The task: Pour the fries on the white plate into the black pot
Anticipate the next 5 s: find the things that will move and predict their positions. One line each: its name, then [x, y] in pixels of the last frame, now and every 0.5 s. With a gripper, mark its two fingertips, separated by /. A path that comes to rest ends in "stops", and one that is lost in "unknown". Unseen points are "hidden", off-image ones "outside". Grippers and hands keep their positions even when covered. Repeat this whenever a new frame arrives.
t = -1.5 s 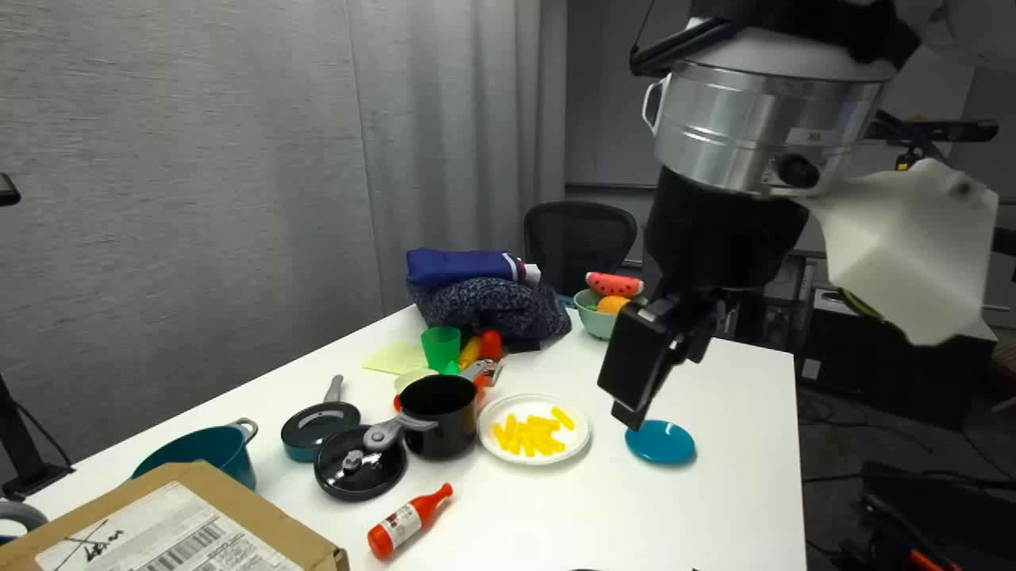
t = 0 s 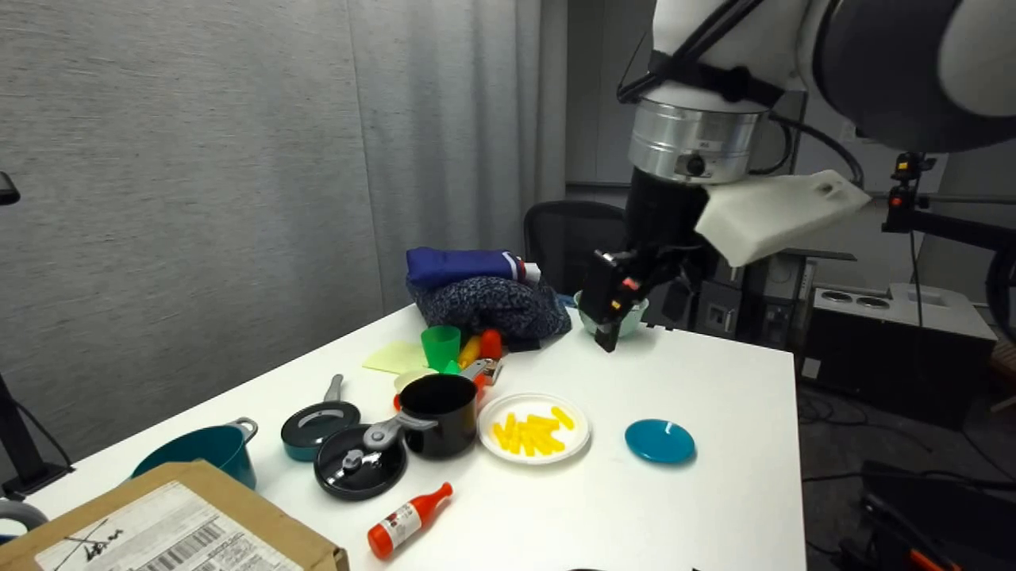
gripper: [670, 316]/[608, 343] [619, 316]/[559, 319] [603, 326]/[553, 339] [602, 314]/[552, 330] [602, 314]/[552, 330] [600, 318]/[556, 335] [578, 351]/[538, 360] [578, 354]/[538, 362] [578, 353]/[539, 361] [579, 366]/[541, 373] [566, 372]/[534, 379]

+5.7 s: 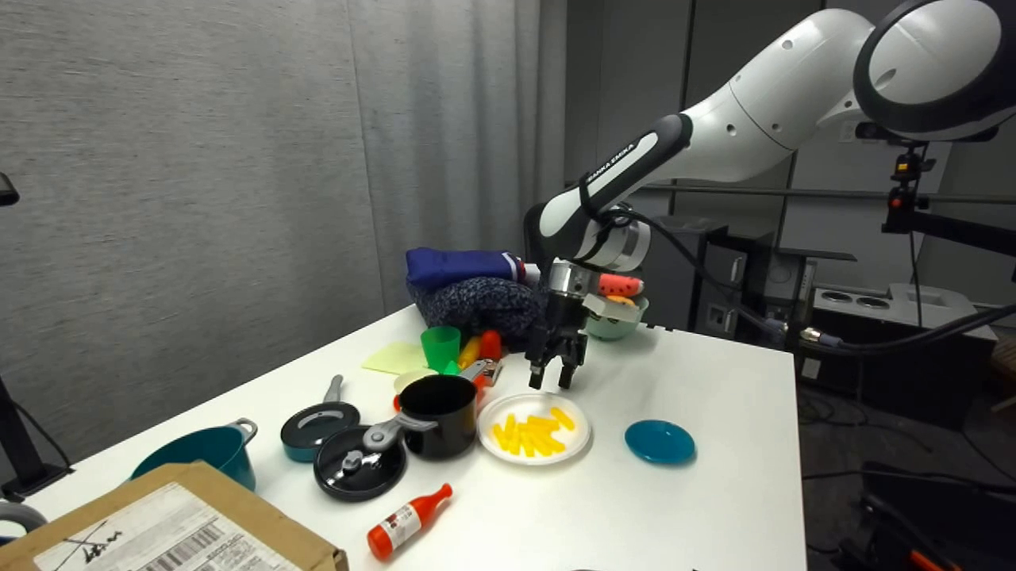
gripper: [565, 386]/[538, 387] [560, 392]/[533, 387] [553, 395]/[526, 387] [538, 403]/[510, 395] [535, 406]/[522, 403] [541, 401]/[538, 400] [551, 404]/[537, 401] [554, 404]/[526, 397] stops

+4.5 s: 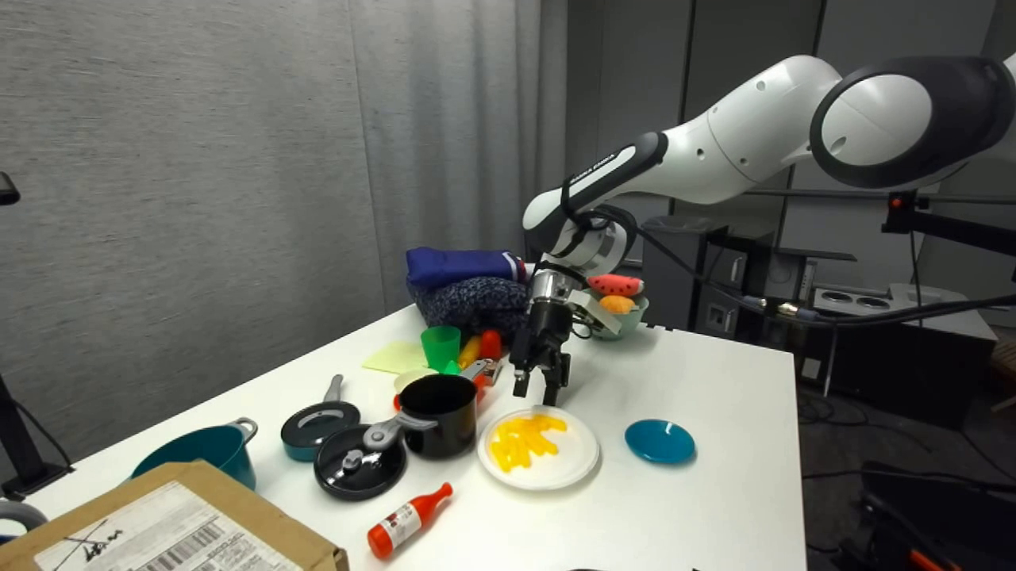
white plate: [538, 447] [538, 447] [528, 465] [514, 492] [486, 481] [489, 469] [508, 464] [535, 459] [543, 452] stops
yellow fries: [524, 441] [524, 441] [513, 458] [496, 484] [472, 476] [474, 466] [491, 461] [515, 456] [521, 447] [520, 439] [525, 438]
gripper: [550, 408]/[523, 397] [556, 406]/[529, 396] [541, 428]/[513, 419] [516, 446]/[500, 443] [500, 449]/[496, 448] [500, 437]/[497, 437] [512, 431]/[510, 431] [532, 429]/[530, 429] [538, 415]/[537, 416] [536, 405]/[535, 406] [541, 404]/[539, 405]

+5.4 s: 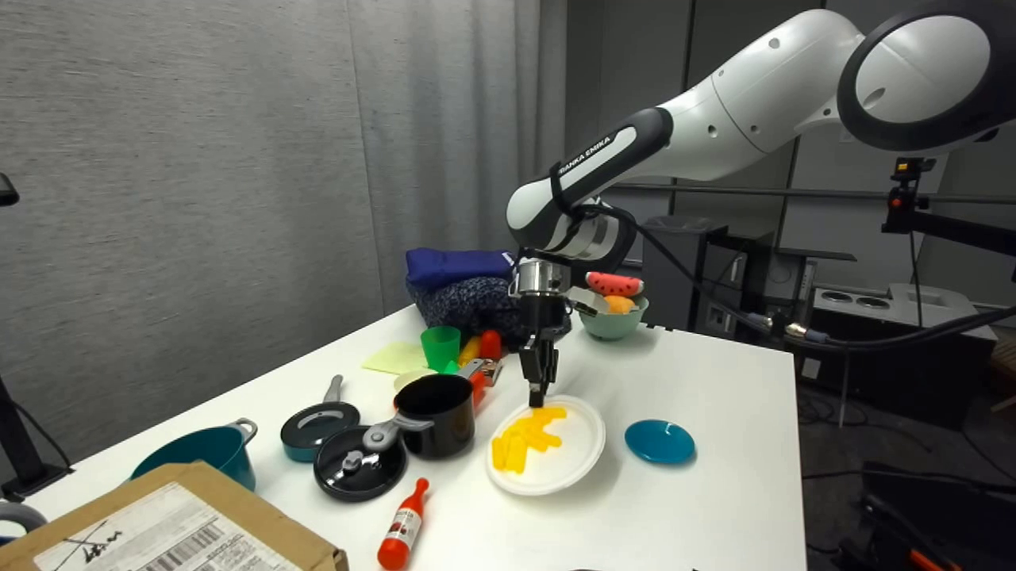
white plate: [546, 446] [540, 455] [529, 464] [526, 459] [532, 442] [501, 413] [475, 379] [474, 368] [478, 362] [485, 354] [481, 349]
yellow fries: [525, 438] [518, 446] [504, 457] [504, 462] [510, 445] [481, 413] [457, 381] [455, 372] [459, 368] [468, 362] [464, 360]
gripper: [541, 405]/[539, 405] [534, 406]/[533, 406] [511, 413]/[511, 413] [508, 402]/[508, 401] [518, 391]/[519, 390] [500, 365]/[500, 363] [485, 336]/[484, 335] [487, 330]/[486, 328] [490, 325]/[488, 323] [497, 312]/[495, 311] [482, 297]/[480, 296]

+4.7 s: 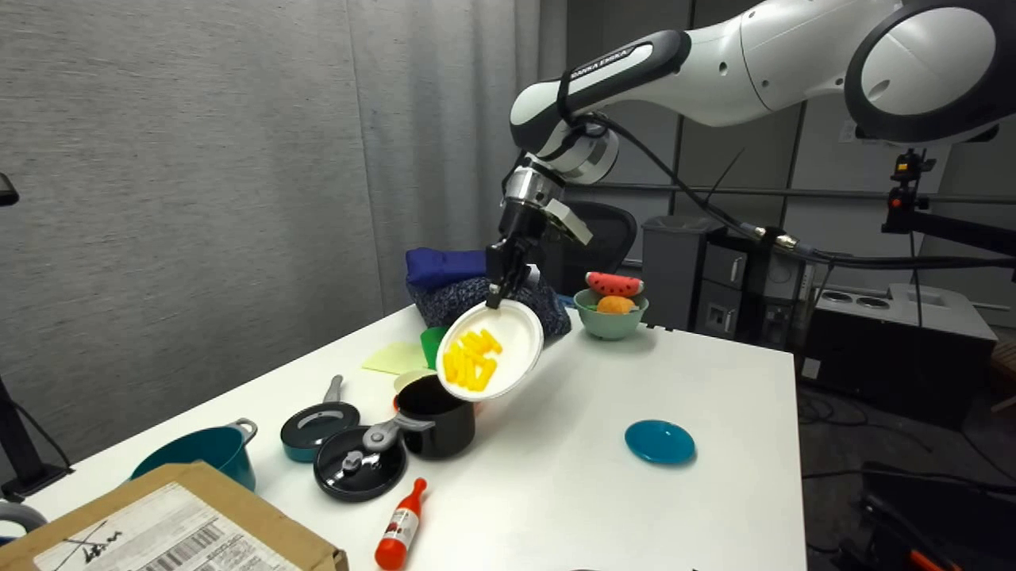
white plate: [489, 351] [473, 347] [465, 340] [472, 330] [470, 334] [465, 340] [459, 328] [457, 334] [461, 336] [450, 331] [435, 324]
yellow fries: [472, 360] [457, 360] [449, 356] [457, 348] [454, 351] [449, 358] [448, 370] [446, 376] [454, 377] hidden hidden
gripper: [497, 308]/[495, 307] [469, 293]/[467, 293] [472, 297]/[470, 298] [473, 278]/[471, 279] [472, 290]/[471, 291] [469, 293]/[468, 294] [462, 279]/[460, 280] [453, 285]/[451, 286] [458, 286]/[456, 288] [443, 272]/[442, 274] [435, 274]/[433, 275]

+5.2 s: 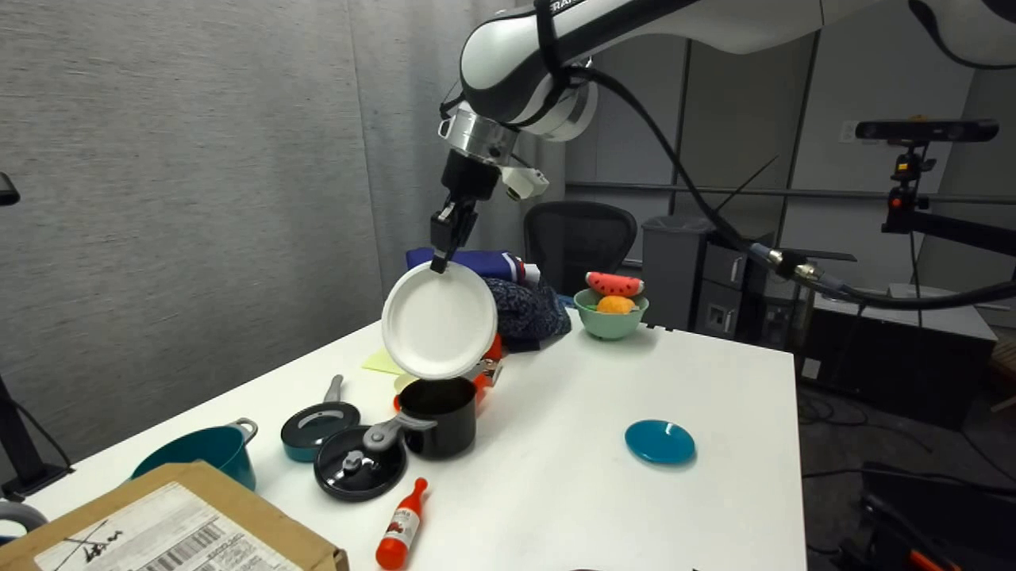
white plate: [440, 320] [505, 307] [574, 328] [585, 369] [578, 416] [570, 433] [552, 441] [548, 451] stops
gripper: [441, 269]/[439, 270] [505, 253]/[504, 253] [568, 278]/[567, 278] [577, 319]/[577, 318] [564, 365]/[564, 364] [558, 386]/[558, 385] [543, 397]/[542, 397] [542, 408]/[538, 407] [549, 387]/[536, 387] [539, 336]/[520, 346] [511, 309]/[495, 329]

